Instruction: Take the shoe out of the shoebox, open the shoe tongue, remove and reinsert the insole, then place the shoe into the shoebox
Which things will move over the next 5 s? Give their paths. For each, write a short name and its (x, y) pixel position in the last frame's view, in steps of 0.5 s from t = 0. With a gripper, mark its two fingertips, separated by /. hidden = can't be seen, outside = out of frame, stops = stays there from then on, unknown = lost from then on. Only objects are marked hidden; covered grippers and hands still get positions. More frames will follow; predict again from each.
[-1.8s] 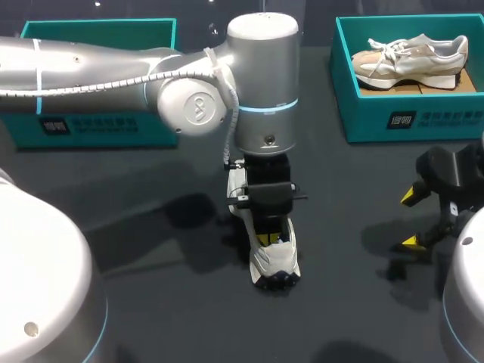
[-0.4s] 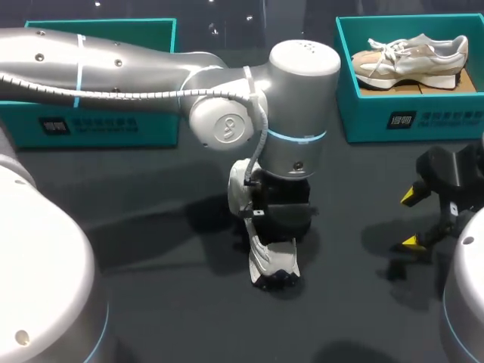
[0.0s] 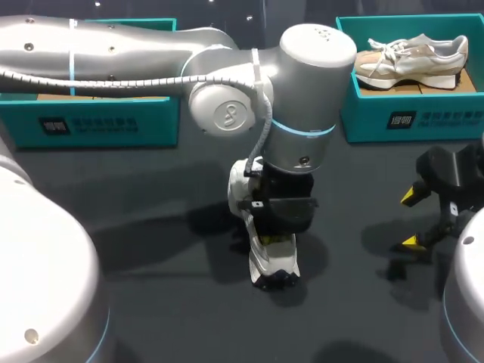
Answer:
robot's left gripper: (270, 245)/(269, 245) (260, 247)/(260, 247) (264, 254)/(264, 254) (283, 248)/(283, 248) (277, 260)/(277, 261) (280, 250)/(280, 250) (275, 232)/(275, 232) (275, 224)/(266, 226) (283, 221)/(251, 227) (289, 214)/(249, 223) (282, 206)/(251, 214)

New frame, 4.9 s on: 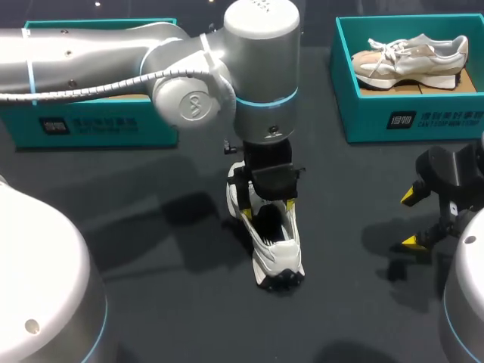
robot's left gripper: (283, 209)/(251, 216) (275, 193)/(254, 198) (271, 184)/(254, 188) (264, 177)/(255, 180) (266, 209)/(260, 210) (278, 216)/(268, 219) (281, 223)/(269, 226) (299, 216)/(261, 233) (295, 209)/(254, 231) (297, 214)/(264, 244) (292, 225)/(276, 267)

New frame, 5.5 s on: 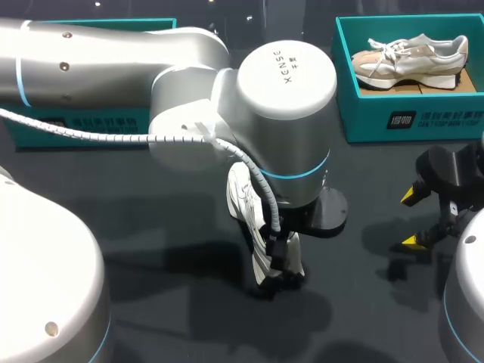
white and black sneaker: (265, 226) (265, 226) (265, 226) (265, 226) (265, 226) (266, 226) (268, 223) (272, 213) (265, 180) (239, 126) (228, 99)
robot's left gripper: (294, 224)/(283, 267) (292, 223)/(287, 266) (286, 229)/(289, 272) (283, 241)/(290, 283) (283, 249)/(290, 285) (282, 257)/(288, 285) (286, 267)/(289, 282) (288, 270)/(290, 277) (275, 238)/(275, 245) (243, 178)/(243, 184) (225, 141)/(225, 148)

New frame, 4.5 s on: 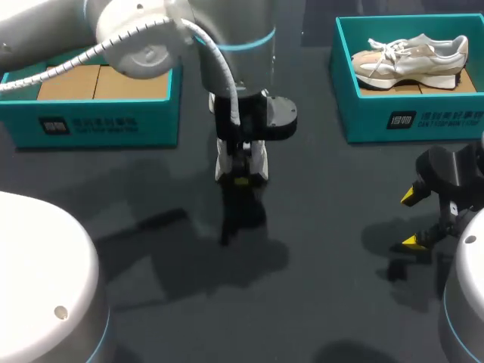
white and black sneaker: (239, 126) (228, 99) (207, 77) (146, 32) (82, 22) (41, 19) (31, 19) (41, 21) (49, 25) (58, 30) (64, 37)
robot's left gripper: (243, 178)/(243, 184) (225, 141)/(225, 148) (208, 127)/(207, 133) (141, 67)/(140, 72) (74, 53)/(72, 57) (22, 47)/(20, 51) (9, 51)/(5, 55) (8, 49)/(3, 53) outside outside outside

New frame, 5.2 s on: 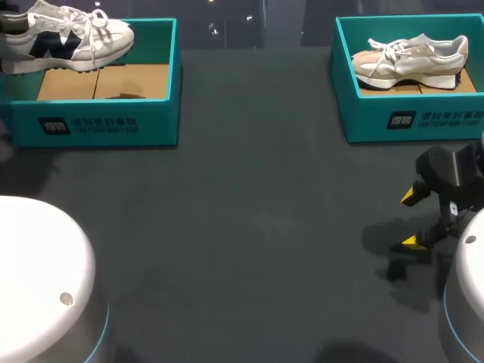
white and black sneaker: (65, 40) (72, 53) (78, 66) (84, 78) (87, 87) (91, 95) (93, 101) stops
robot's left gripper: outside (7, 69)/outside (14, 79)/(6, 78) (18, 83)/(11, 82) (26, 96)/(19, 94) (32, 104)/(25, 103) (34, 110)/(27, 109) (38, 112)/(24, 109) (41, 106)/(24, 103) (46, 98)/(13, 94) (45, 82)/(4, 79)

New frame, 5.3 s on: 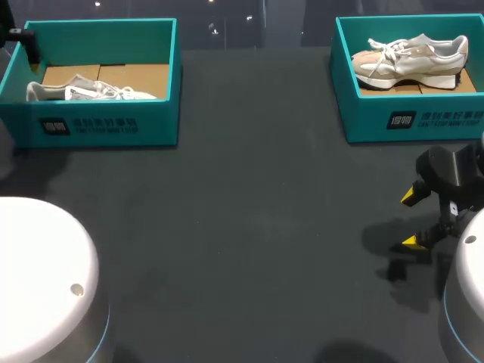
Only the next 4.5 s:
robot's left gripper: (33, 73)/outside (17, 62)/outside stops
robot's right gripper: (406, 247)/(404, 209) (406, 247)/(404, 209) (405, 236)/(406, 199) (405, 160)/(426, 138) (407, 98)/(442, 91) (404, 95)/(442, 90) (416, 66)/(455, 56) (422, 49)/(458, 38) (424, 49)/(462, 38) (431, 43)/(467, 33)

